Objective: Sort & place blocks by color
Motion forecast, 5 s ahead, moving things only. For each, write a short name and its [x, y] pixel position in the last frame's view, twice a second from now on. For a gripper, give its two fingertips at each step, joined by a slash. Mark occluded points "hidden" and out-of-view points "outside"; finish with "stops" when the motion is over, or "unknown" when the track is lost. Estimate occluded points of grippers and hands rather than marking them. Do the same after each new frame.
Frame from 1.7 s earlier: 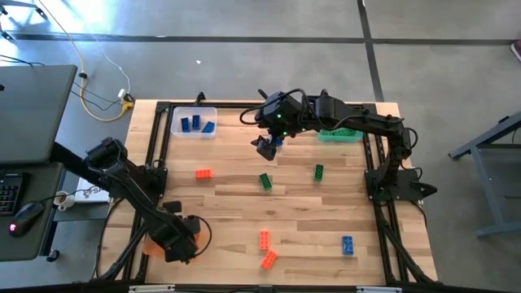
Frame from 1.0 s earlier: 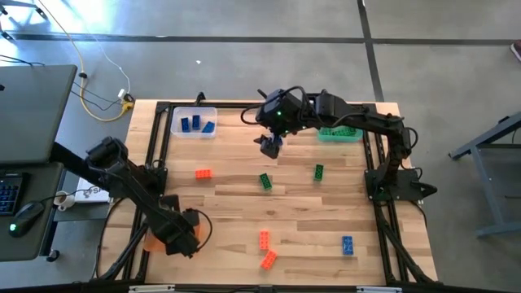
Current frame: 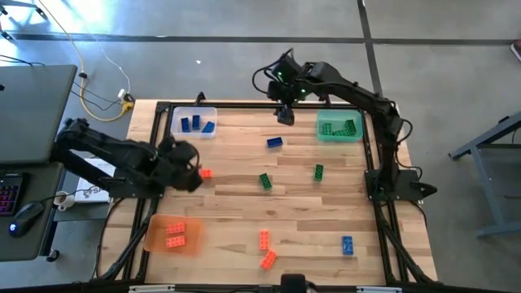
blue brick: [274, 142] [274, 142] [274, 142] [274, 142] [274, 142] [273, 140] [267, 128] [258, 108] [249, 92] [243, 87] [241, 88]
robot's left gripper: [195, 155]/[202, 165] [191, 120]/[200, 129] [197, 109]/[205, 118] [197, 100]/[206, 109] [196, 98]/[204, 107] [199, 95]/[207, 103] [202, 95]/[209, 104] [210, 89]/[217, 100] [220, 90]/[224, 103] [228, 89]/[232, 102] [239, 85]/[242, 98]
robot's right gripper: [275, 115]/[276, 100] [273, 128]/[272, 115] [276, 145]/[274, 132] [276, 148]/[275, 136] [279, 144]/[278, 136] [278, 142]/[278, 139] [273, 136]/[273, 133] [262, 116]/[264, 112] [251, 99]/[253, 94] [245, 95]/[245, 90] [244, 98]/[244, 94]

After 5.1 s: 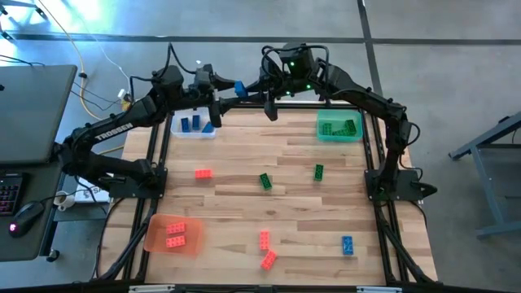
blue brick: [241, 89] [240, 88] [240, 89] [228, 104] [207, 114] [201, 120] [197, 124] stops
robot's left gripper: [241, 84]/[244, 98] [249, 84]/[250, 94] [249, 88]/[250, 94] [233, 103]/[235, 108] [211, 114]/[213, 119] [203, 117]/[206, 121] [201, 119]/[205, 123] [196, 114]/[203, 122] stops
robot's right gripper: [244, 99]/[244, 94] [244, 99]/[244, 94] [245, 99]/[247, 88] [249, 102]/[253, 89] [258, 112]/[264, 102] [264, 123]/[271, 114] [282, 139]/[291, 130] [297, 159]/[306, 151] [316, 163]/[326, 155] [318, 166]/[330, 164] [316, 171]/[329, 171]

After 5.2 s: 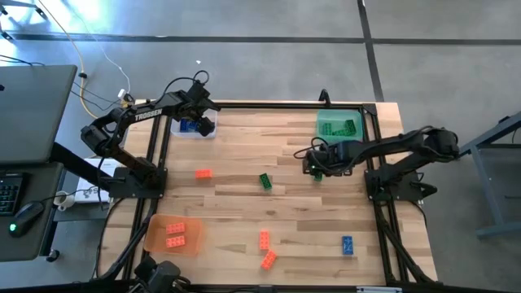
green brick: [318, 173] [318, 173] [318, 173] hidden hidden hidden [335, 125] [335, 125] [335, 125] [335, 125] hidden
robot's left gripper: [196, 114]/[204, 123] [196, 114]/[203, 123] [197, 114]/[204, 123] [196, 110]/[203, 119] [200, 108]/[208, 117] [216, 118]/[222, 128] [231, 125]/[236, 137] [239, 136]/[242, 148] [243, 156]/[246, 166] [242, 159]/[245, 172] [222, 160]/[230, 169]
robot's right gripper: [313, 170]/[326, 171] [312, 174]/[325, 175] [318, 177]/[323, 177] [313, 160]/[318, 159] [326, 128]/[331, 127] [334, 131]/[339, 130] [334, 128]/[344, 127] [333, 124]/[344, 122] [322, 103]/[333, 99] [306, 116]/[315, 109] [292, 166]/[294, 154]

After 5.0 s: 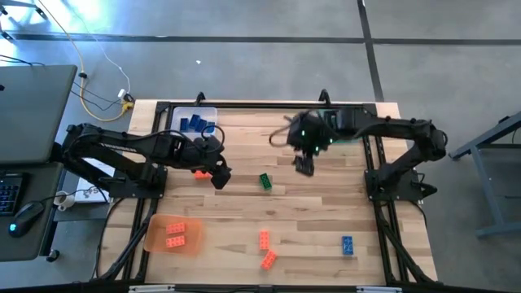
orange-red brick: [269, 260] [269, 260] [269, 260] [269, 260] [269, 260] [269, 260] [268, 259] [267, 257] hidden [260, 212] hidden
robot's left gripper: [222, 160]/[230, 169] [215, 159]/[223, 169] [214, 159]/[222, 169] [214, 159]/[222, 169] [214, 159]/[222, 169] [214, 160]/[222, 169] [214, 160]/[222, 170] [214, 161]/[221, 171] [215, 166]/[220, 178] [224, 165]/[227, 178] [225, 157]/[229, 170]
robot's right gripper: [293, 163]/[295, 151] [289, 212]/[286, 198] [277, 247]/[268, 233] [274, 260]/[264, 249] [272, 266]/[262, 256] [274, 267]/[264, 257] [274, 265]/[264, 255] [271, 262]/[267, 256] [264, 248]/[262, 242] [267, 213]/[265, 206] [282, 178]/[281, 172]

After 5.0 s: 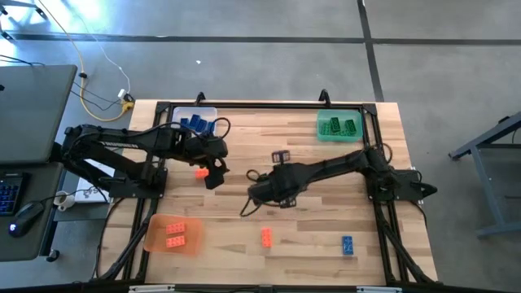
orange-red brick: hidden [310, 148] [303, 144] [291, 136] [277, 134] [263, 139] [258, 141] [254, 153] [245, 171] [210, 208] hidden
robot's left gripper: [225, 157]/[229, 170] [234, 152]/[238, 164] [249, 148]/[252, 162] [258, 139]/[260, 153] [261, 137]/[260, 152] [260, 134]/[261, 149] [260, 134]/[261, 149] [261, 140]/[261, 147] [252, 169]/[251, 175] [214, 210]/[213, 216] [184, 226]/[184, 233]
robot's right gripper: [282, 178]/[281, 172] [308, 161]/[310, 155] [309, 146]/[312, 141] [289, 142]/[292, 135] [275, 139]/[276, 133] [262, 146]/[262, 139] [255, 149]/[256, 143] [255, 153]/[255, 144] [255, 165]/[255, 149] [255, 161]/[255, 146] [255, 158]/[255, 143]

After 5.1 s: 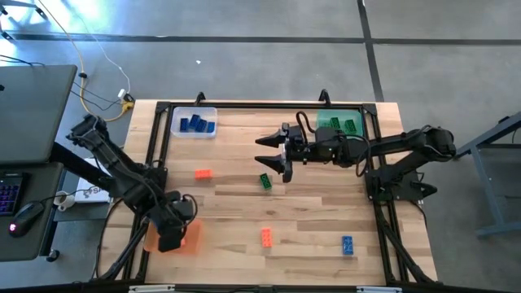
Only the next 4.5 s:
blue brick: [348, 245] [348, 245] [348, 245] [348, 245] [348, 245] hidden hidden hidden hidden [310, 233]
robot's left gripper: [183, 226]/[183, 232] [185, 228]/[185, 234] [186, 226]/[186, 234] [187, 223]/[187, 234] [188, 223]/[188, 234] [195, 229]/[193, 240] [206, 225]/[204, 238] [215, 217]/[213, 230] [216, 215]/[214, 227] [229, 210]/[227, 223]
robot's right gripper: [255, 158]/[255, 143] [255, 159]/[255, 144] [271, 194]/[273, 183] [284, 216]/[292, 208] [309, 231]/[321, 225] [333, 240]/[347, 237] [340, 247]/[356, 245] [341, 247]/[356, 245] [342, 249]/[349, 248] [321, 247]/[327, 245]

